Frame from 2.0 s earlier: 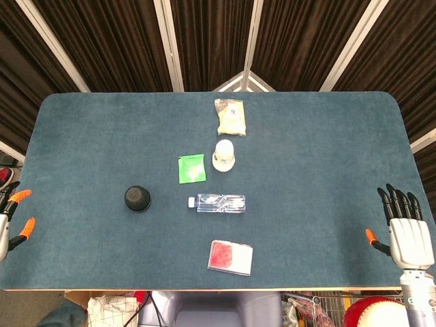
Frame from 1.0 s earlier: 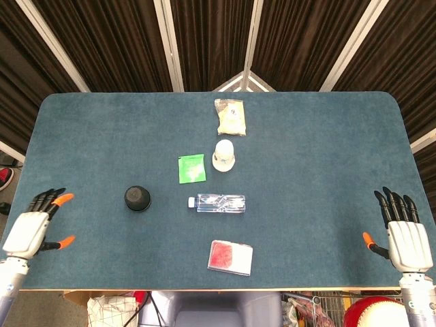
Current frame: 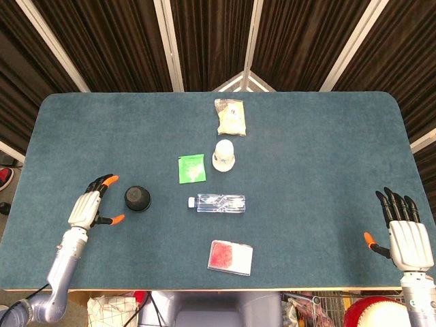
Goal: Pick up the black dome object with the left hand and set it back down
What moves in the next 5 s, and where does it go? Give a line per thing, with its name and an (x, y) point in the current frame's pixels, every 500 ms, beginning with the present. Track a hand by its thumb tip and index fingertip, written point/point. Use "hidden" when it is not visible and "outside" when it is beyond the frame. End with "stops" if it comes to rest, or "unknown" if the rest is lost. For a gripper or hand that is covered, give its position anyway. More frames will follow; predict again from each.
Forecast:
black dome cover: (137, 198) (137, 198) (137, 198) (137, 198) (142, 195) (147, 194) (141, 194) (136, 197) (148, 209) (139, 206) (126, 190)
black round base with dice: (138, 200) (138, 200) (138, 200) (138, 200) (143, 196) (149, 194) (143, 193) (138, 196) (152, 210) (143, 207) (127, 189)
left robot hand: (124, 216)/(118, 177) (137, 217)/(133, 179) (140, 216)/(136, 179) (141, 213)/(138, 180) (147, 210)/(144, 178) (151, 211)/(152, 177) (141, 212)/(149, 177) (132, 215)/(144, 182) (151, 228)/(157, 194) (141, 224)/(149, 192) (125, 206)/(134, 175)

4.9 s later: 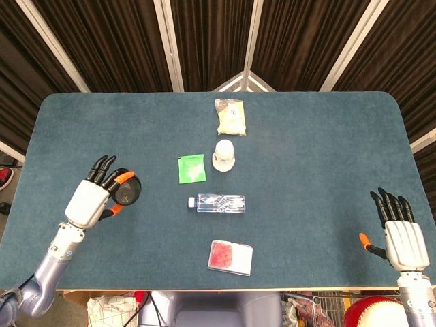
black dome cover: (125, 189) (129, 193) (144, 211) (133, 202) (119, 192) (135, 196) (143, 202) (144, 204) stops
black round base with dice: (126, 187) (130, 194) (149, 213) (136, 204) (120, 193) (136, 198) (144, 203) (144, 206) stops
left robot hand: (123, 205)/(134, 174) (132, 211)/(136, 178) (148, 228)/(155, 199) (137, 220)/(141, 187) (121, 208)/(124, 177) (138, 211)/(140, 182) (144, 217)/(148, 187) (144, 219)/(148, 190) (142, 223)/(147, 191) (142, 224)/(147, 190) (143, 219)/(148, 190)

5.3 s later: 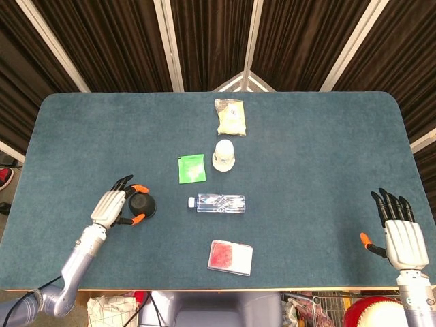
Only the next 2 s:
black dome cover: (142, 204) (155, 206) (169, 215) (172, 219) (172, 219)
left robot hand: (144, 215)/(148, 191) (157, 217)/(160, 192) (170, 226)/(175, 202) (172, 230)/(180, 203) (164, 230)/(174, 195)

